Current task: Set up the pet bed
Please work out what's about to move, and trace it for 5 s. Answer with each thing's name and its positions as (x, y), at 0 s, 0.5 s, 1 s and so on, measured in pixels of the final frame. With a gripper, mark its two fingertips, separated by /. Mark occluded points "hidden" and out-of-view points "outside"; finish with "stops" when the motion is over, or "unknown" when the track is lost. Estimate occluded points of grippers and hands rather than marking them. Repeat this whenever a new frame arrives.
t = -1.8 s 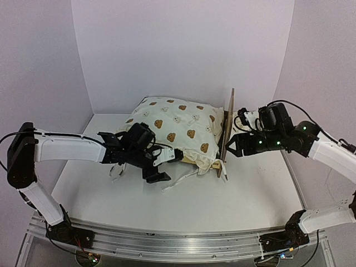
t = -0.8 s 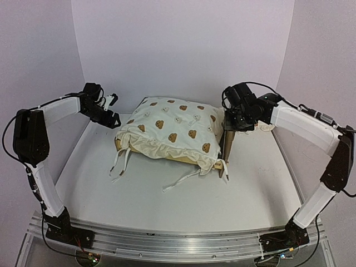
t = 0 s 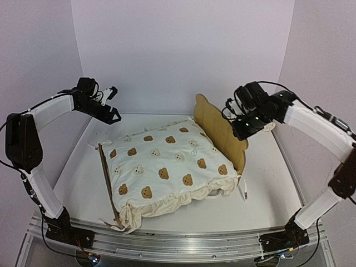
wooden pet bed frame: (176, 163) (159, 136) (159, 136) (159, 139) (157, 143) (154, 146) (152, 149) (157, 149) (171, 150) (186, 154) (186, 154)
large bear-print cushion with ties: (165, 169) (152, 140) (152, 140) (153, 143) (155, 145) (157, 147) (158, 149) (161, 149) (173, 151) (191, 152) (191, 152)
robot's left gripper: (109, 114)/(120, 119) (104, 114)/(116, 120) (100, 112)/(110, 117) (103, 119)/(112, 125) (115, 138)/(121, 149) (134, 159)/(137, 170) (93, 131)/(101, 139) (97, 163)/(103, 171) (122, 178)/(125, 190) (156, 165)/(158, 181) (121, 104)/(132, 111)
robot's right gripper: (235, 134)/(237, 133) (209, 108)/(221, 103) (237, 110)/(249, 109) (212, 161)/(223, 161) (200, 149)/(210, 150) (209, 134)/(220, 135) (198, 155)/(209, 152) (191, 186)/(203, 177) (213, 169)/(228, 166) (237, 159)/(253, 159) (250, 164)/(267, 166)

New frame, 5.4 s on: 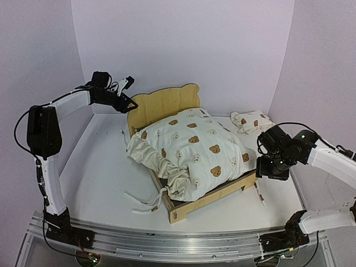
wooden pet bed frame: (186, 154) (186, 154) (166, 152) (160, 150) stops
large bear-print cushion with ties: (191, 152) (192, 152) (179, 147) (174, 146) (172, 145) (173, 145) (173, 144) (173, 144) (172, 146) stops
robot's left gripper: (130, 100)/(138, 106) (136, 103)/(136, 103) (110, 119)/(111, 119) (93, 131)/(100, 131) (89, 97)/(98, 102) (139, 165)/(142, 182) (137, 173)/(137, 175) (129, 167)/(129, 167) (118, 151)/(118, 151) (123, 154)/(123, 170) (187, 171)/(181, 194)
robot's right gripper: (257, 173)/(273, 175) (255, 177)/(271, 179) (239, 161)/(253, 163) (229, 150)/(242, 152) (224, 156)/(236, 156) (194, 171)/(207, 170) (200, 171)/(200, 171) (204, 164)/(204, 164) (193, 164)/(197, 163) (217, 169)/(227, 169) (231, 177)/(241, 178)

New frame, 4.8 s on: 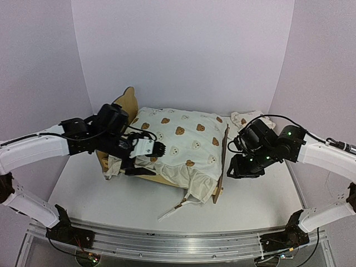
robot's left gripper: (159, 151)/(156, 175) (195, 174)/(190, 193) (196, 173)/(196, 173) (183, 145)/(183, 145) (179, 142)/(179, 142) stops
robot's right gripper: (228, 175)/(238, 174) (234, 181)/(244, 181) (229, 184)/(238, 184) (210, 182)/(217, 182) (191, 194)/(196, 193) (184, 193)/(191, 192) (189, 194)/(189, 194) (156, 195)/(160, 193) (181, 210)/(191, 204) (189, 197)/(199, 197) (187, 198)/(194, 199)

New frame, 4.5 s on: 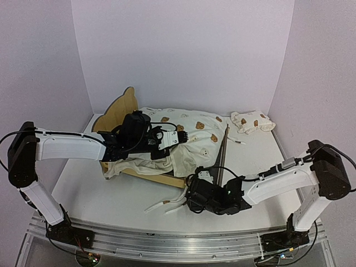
robot's left gripper: (178, 143)/(178, 143) (179, 143)/(179, 143) (178, 142)/(178, 142) (177, 141)/(177, 141) (171, 141)/(171, 141) stops
robot's right gripper: (189, 197)/(199, 197) (187, 198)/(194, 199) (196, 199)/(196, 199) (202, 174)/(202, 174) (196, 152)/(196, 152) (200, 158)/(200, 158) (199, 149)/(199, 149) (204, 166)/(204, 166) (196, 166)/(196, 166) (193, 168)/(193, 168) (200, 177)/(205, 175)

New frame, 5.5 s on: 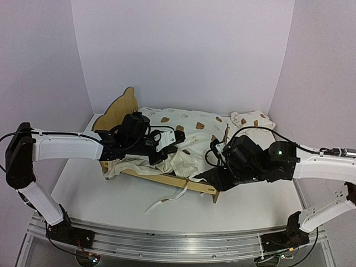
wooden pet bed frame: (159, 149) (161, 147) (162, 144) (164, 142) (164, 139) stops
large bear-print cushion with ties: (171, 143) (172, 141) (173, 139) (174, 137) (173, 135) (173, 135) (173, 135) (173, 136) (173, 136) (173, 136) (173, 132)
robot's left gripper: (177, 150)/(177, 150) (177, 151)/(177, 151) (178, 152)/(178, 152) (185, 152)/(185, 152) (185, 151)/(185, 151) (185, 150)/(185, 150) (185, 151)/(187, 156) (177, 152)/(179, 169) (181, 160)/(182, 170) (180, 172)/(180, 173) (186, 162)/(186, 163)
robot's right gripper: (208, 181)/(218, 177) (198, 206)/(205, 203) (202, 193)/(209, 194) (208, 181)/(217, 183) (207, 174)/(208, 175) (219, 187)/(219, 187) (224, 188)/(225, 188) (226, 177)/(229, 177) (223, 182)/(226, 181) (221, 186)/(225, 184) (224, 175)/(230, 173)

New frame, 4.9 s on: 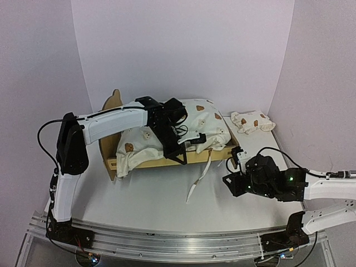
wooden pet bed frame: (165, 137) (165, 139) (165, 139) (162, 136) (151, 138) (148, 137) stops
large bear-print cushion with ties: (173, 132) (173, 132) (174, 132) (169, 130) (159, 133) stops
robot's left gripper: (185, 162)/(186, 163) (189, 160)/(190, 161) (190, 161)/(190, 162) (181, 158)/(181, 159) (166, 167)/(166, 168) (171, 144)/(170, 160) (178, 186)/(179, 199) (190, 189)/(192, 196) (188, 187)/(190, 192) (189, 186)/(191, 191) (188, 190)/(188, 190)
robot's right gripper: (224, 179)/(229, 177) (221, 161)/(228, 160) (230, 157)/(231, 156) (234, 176)/(234, 176) (221, 198)/(221, 198) (206, 192)/(206, 192) (197, 187)/(197, 187) (191, 183)/(191, 183) (191, 184)/(191, 184) (191, 184)/(191, 184) (195, 190)/(204, 192)

